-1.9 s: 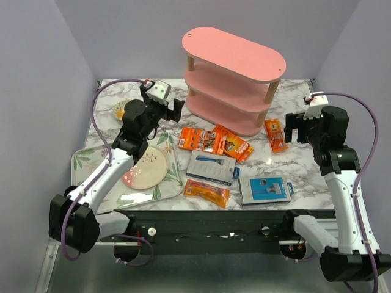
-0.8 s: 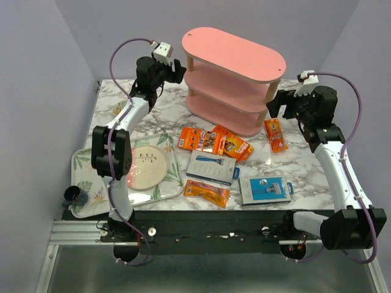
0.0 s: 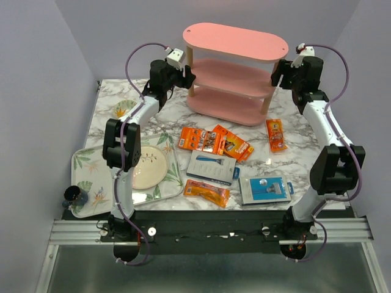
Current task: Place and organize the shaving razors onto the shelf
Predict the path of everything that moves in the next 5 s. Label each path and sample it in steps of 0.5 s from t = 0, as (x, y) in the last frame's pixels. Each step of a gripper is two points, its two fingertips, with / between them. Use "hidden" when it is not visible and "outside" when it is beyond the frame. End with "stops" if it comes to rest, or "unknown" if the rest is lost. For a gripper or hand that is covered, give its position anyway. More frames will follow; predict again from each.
orange razor box: (202, 140) (202, 140) (202, 140) (202, 140) (202, 140) (202, 140) (202, 140) (202, 140) (202, 140) (201, 141) (214, 129)
robot's left gripper: (182, 71)/(194, 76) (184, 73)/(196, 78) (186, 79)/(197, 83) (184, 102)/(194, 106) (181, 108)/(191, 111) (180, 136)/(190, 138) (179, 138)/(189, 138) (178, 138)/(189, 138) (179, 138)/(190, 138) (178, 138)/(189, 139) (178, 133)/(191, 133)
robot's right gripper: (272, 76)/(288, 77) (271, 74)/(286, 75) (274, 85)/(288, 85) (277, 75)/(291, 75) (283, 92)/(304, 91) (253, 135)/(264, 124) (224, 133)/(232, 130) (221, 136)/(228, 137) (221, 136)/(224, 137) (222, 136)/(223, 136) (227, 125)/(227, 125)

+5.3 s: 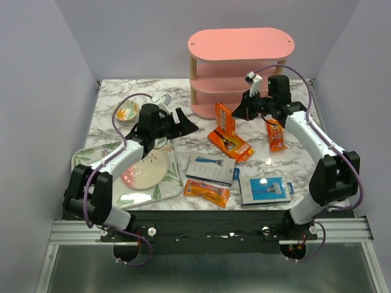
orange razor box: (225, 119) (217, 125) (214, 127) (215, 127) (215, 125) (207, 113) (211, 107) (212, 109) (212, 110) stops
robot's left gripper: (186, 131)/(198, 128) (197, 136)/(206, 127) (207, 134)/(215, 127) (211, 135)/(214, 132) (206, 133)/(208, 131) (198, 117)/(199, 115) (202, 113)/(203, 110) (199, 125)/(203, 117) (198, 123)/(199, 121) (195, 126)/(195, 126) (192, 130)/(192, 130)
robot's right gripper: (232, 114)/(232, 114) (218, 141)/(218, 141) (213, 137)/(213, 137) (211, 137)/(211, 137) (233, 116)/(240, 111) (237, 122)/(244, 117) (234, 120)/(241, 115) (234, 119)/(241, 115) (227, 132)/(228, 132) (226, 117)/(226, 117) (218, 120)/(218, 120)

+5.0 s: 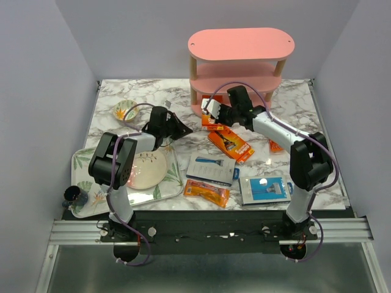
orange razor box: (212, 112) (212, 112) (212, 110) (211, 107) (211, 104) stops
robot's left gripper: (192, 130)/(192, 130) (184, 127)/(184, 127) (182, 126)/(182, 126) (182, 127)/(182, 127) (182, 127)/(182, 127) (182, 127)/(182, 127) (182, 128)/(182, 128) (182, 128)/(182, 128) (187, 132)/(196, 129) (210, 142)/(221, 141) (211, 147)/(220, 145)
robot's right gripper: (216, 119)/(216, 119) (212, 126)/(212, 126) (216, 126)/(216, 126) (215, 118)/(215, 118) (211, 117)/(211, 117) (207, 115)/(207, 115) (212, 113)/(212, 113) (214, 115)/(214, 115) (236, 131)/(248, 115) (243, 146)/(257, 141) (250, 152)/(262, 152)

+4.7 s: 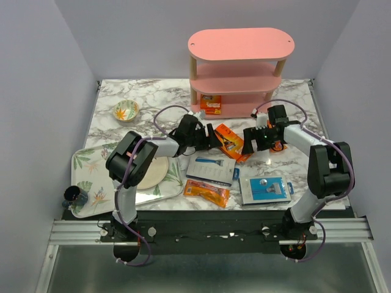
orange razor box: (231, 143) (231, 143) (231, 143) (228, 144) (227, 141) (229, 139) (231, 138) (232, 135) (238, 122) (246, 111) (248, 107)
robot's left gripper: (211, 146)/(221, 144) (211, 147)/(220, 145) (211, 147)/(220, 145) (212, 147)/(221, 145) (217, 149)/(227, 144) (223, 148)/(225, 146) (224, 147)/(225, 145) (224, 146)/(226, 144) (222, 143)/(227, 142) (214, 152)/(220, 152) (215, 155)/(221, 156)
robot's right gripper: (243, 153)/(257, 149) (252, 150)/(260, 151) (249, 151)/(255, 152) (248, 150)/(248, 150) (245, 147)/(245, 147) (245, 150)/(245, 150) (243, 150)/(247, 156) (243, 149)/(244, 151) (251, 130)/(252, 131) (256, 120)/(257, 122) (256, 116)/(257, 118)

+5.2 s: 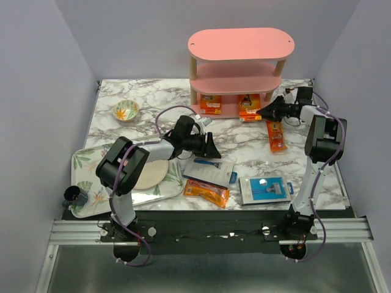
robot's left gripper: (216, 156)/(221, 157) (215, 156)/(221, 157) (215, 156)/(221, 157) (216, 156)/(221, 158) (216, 156)/(221, 158) (216, 156)/(222, 158) (217, 157)/(223, 158) (218, 157)/(223, 158) (200, 146)/(202, 147) (181, 143)/(184, 144) (177, 142)/(180, 143)
robot's right gripper: (258, 114)/(259, 116) (260, 113)/(261, 115) (258, 110)/(261, 117) (258, 115)/(260, 119) (258, 113)/(259, 117) (262, 114)/(262, 118) (262, 112)/(263, 118) (262, 109)/(266, 120) (273, 114)/(273, 114) (261, 120)/(261, 120) (262, 115)/(262, 115)

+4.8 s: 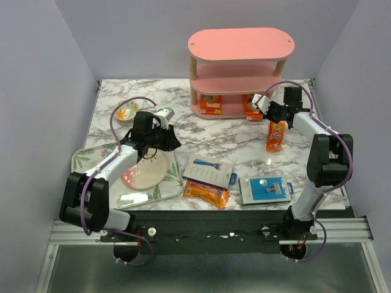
grey razor box with blue tab: (209, 173) (209, 173) (209, 173) (209, 173) (209, 173) (209, 173) (209, 173) (209, 173) (210, 173) (213, 172) (219, 166)
robot's left gripper: (179, 143)/(181, 144) (175, 142)/(177, 143) (173, 143)/(176, 143) (173, 142)/(176, 143) (173, 142)/(176, 143) (174, 141)/(179, 142) (182, 144)/(191, 149) (184, 163)/(187, 170) (182, 174)/(185, 184) (188, 166)/(191, 176) (194, 154)/(198, 163)
robot's right gripper: (264, 114)/(264, 114) (261, 117)/(261, 117) (260, 113)/(260, 113) (256, 113)/(256, 113) (254, 111)/(254, 111) (257, 122)/(258, 112) (230, 155)/(235, 140) (217, 153)/(223, 143) (219, 161)/(226, 153) (221, 169)/(228, 162) (223, 170)/(233, 162)

